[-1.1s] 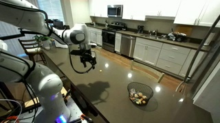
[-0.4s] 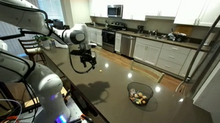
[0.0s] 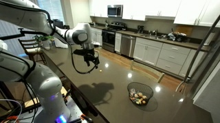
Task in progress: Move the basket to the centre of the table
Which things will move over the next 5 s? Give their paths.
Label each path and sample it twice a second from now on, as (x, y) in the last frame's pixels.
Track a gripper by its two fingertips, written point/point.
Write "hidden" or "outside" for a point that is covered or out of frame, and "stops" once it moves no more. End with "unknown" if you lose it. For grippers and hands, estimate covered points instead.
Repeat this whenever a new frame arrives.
black wire basket with candies: (140, 94) (140, 94) (140, 94) (140, 94) (140, 94) (140, 94) (141, 94) (142, 93) (141, 87) (132, 80) (120, 74)
gripper: (96, 69)/(89, 66) (106, 71)/(100, 68) (118, 77)/(112, 72) (128, 81)/(123, 76) (134, 88)/(129, 82) (135, 91)/(131, 86) (135, 88)/(133, 87) (135, 87)/(135, 86) (135, 81)/(134, 80) (126, 74)/(126, 74) (112, 71)/(112, 70)

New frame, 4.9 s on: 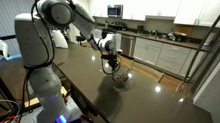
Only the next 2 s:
black wire basket with candies: (122, 74) (113, 74) (114, 76) stops
gripper: (114, 71)/(114, 71) (107, 70)/(106, 70) (109, 70)/(104, 69) (110, 63)/(103, 62) (111, 57)/(104, 56)

